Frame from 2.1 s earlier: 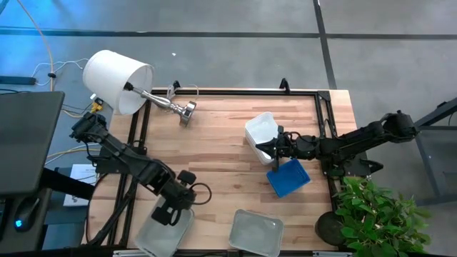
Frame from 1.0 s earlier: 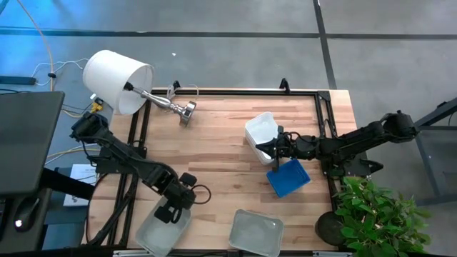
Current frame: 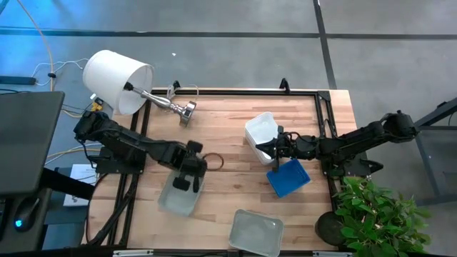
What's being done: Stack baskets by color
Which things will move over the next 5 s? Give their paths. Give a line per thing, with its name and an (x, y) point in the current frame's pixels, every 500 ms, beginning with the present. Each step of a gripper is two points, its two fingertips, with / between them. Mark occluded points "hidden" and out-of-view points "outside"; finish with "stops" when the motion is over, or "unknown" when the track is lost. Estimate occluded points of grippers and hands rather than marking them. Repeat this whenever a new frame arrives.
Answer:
grey plastic basket: (181, 191) (185, 182) (185, 178) stops
robot's left gripper: (196, 168)/(196, 168) (197, 157)/(197, 157) (194, 154)/(194, 155) (194, 150)/(193, 158) (198, 142)/(197, 151) (197, 138)/(197, 148) (195, 145)/(194, 155) stops

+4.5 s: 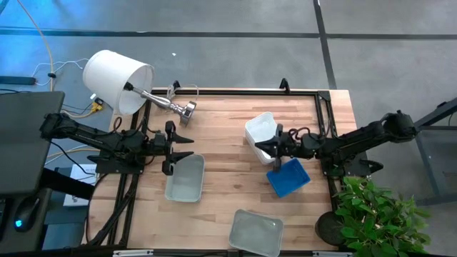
grey plastic basket: (256, 233) (256, 233) (256, 233) (256, 233) (256, 233) (256, 233) (256, 233) (256, 233) (248, 221) (238, 206) (224, 180)
robot's left gripper: (194, 142)/(194, 152) (194, 142)/(194, 152) (194, 142)/(194, 152) (194, 143)/(194, 152) (194, 143)/(194, 152) (194, 141)/(194, 151) (194, 141)/(194, 151) (194, 141)/(194, 151) (194, 141)/(194, 151) (184, 135)/(183, 145) (182, 136)/(182, 146)
robot's right gripper: (255, 145)/(255, 145) (251, 153)/(254, 144) (267, 179)/(275, 171) (277, 208)/(288, 201) (280, 223)/(292, 218) (273, 226)/(284, 221) (274, 228)/(285, 222) (278, 224)/(283, 221) (280, 220)/(280, 220) (262, 188)/(262, 188) (243, 156)/(243, 156)

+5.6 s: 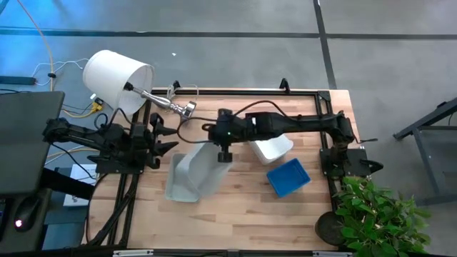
grey plastic basket: (185, 178) (185, 178) (185, 178) (194, 180) (204, 182) (217, 184) (231, 185) (236, 188) stops
grey plastic basket: (204, 168) (196, 172) (191, 170) (195, 173) (200, 177) (214, 180) (229, 182) (236, 187) (238, 188) (240, 188) (235, 185)
robot's right gripper: (211, 138)/(211, 138) (195, 142)/(195, 142) (193, 141)/(193, 141) (190, 144)/(190, 144) (199, 151)/(199, 151) (201, 152)/(201, 152) (217, 157)/(217, 157) (224, 163)/(224, 163) (226, 163)/(226, 163) (229, 163)/(229, 163) (227, 159)/(227, 159)

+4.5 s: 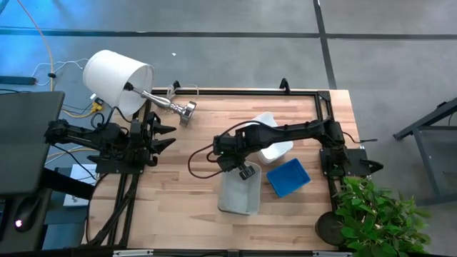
robot's right gripper: (229, 163)/(229, 163) (227, 160)/(227, 160) (233, 164)/(233, 164) (234, 163)/(234, 163) (235, 166)/(235, 166) (235, 166)/(235, 166) (233, 166)/(232, 163) (235, 168)/(231, 160) (238, 161)/(234, 151) (250, 153)/(249, 142) (259, 168)/(258, 162)

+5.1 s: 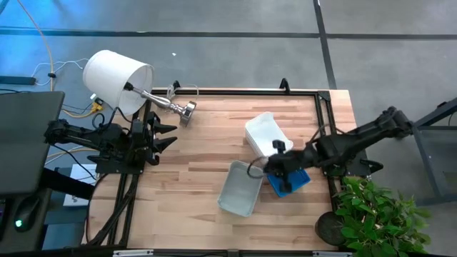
grey plastic basket: (241, 188) (233, 188) (224, 187) (211, 183) (208, 182) (199, 179) stops
grey plastic basket: (241, 188) (233, 188) (224, 187) (211, 183) (208, 182) (199, 179) stops
robot's right gripper: (263, 171)/(262, 170) (264, 190)/(264, 190) (243, 189)/(243, 189) (228, 178)/(228, 178) (232, 195)/(232, 195) (219, 193)/(219, 193) (237, 165)/(237, 165) (254, 143)/(254, 143) (256, 143)/(256, 143) (256, 142)/(256, 142) (268, 126)/(268, 126)

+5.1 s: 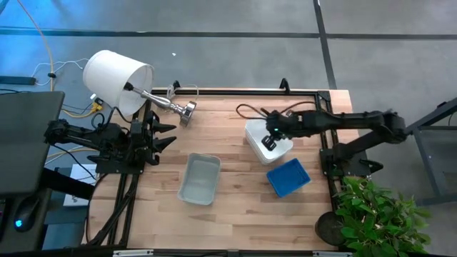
stack of white baskets: (268, 138) (268, 138) (267, 139) (261, 143) (254, 149) (253, 150) (253, 150) (252, 152) (248, 164) (242, 178) (241, 178)
robot's right gripper: (269, 131)/(269, 131) (277, 147)/(277, 147) (263, 152)/(263, 152) (243, 156)/(243, 156) (239, 173)/(239, 173) (243, 146)/(243, 146) (254, 109)/(254, 109) (259, 123)/(259, 123) (254, 138)/(254, 138) (247, 152)/(247, 152) (252, 146)/(252, 146)

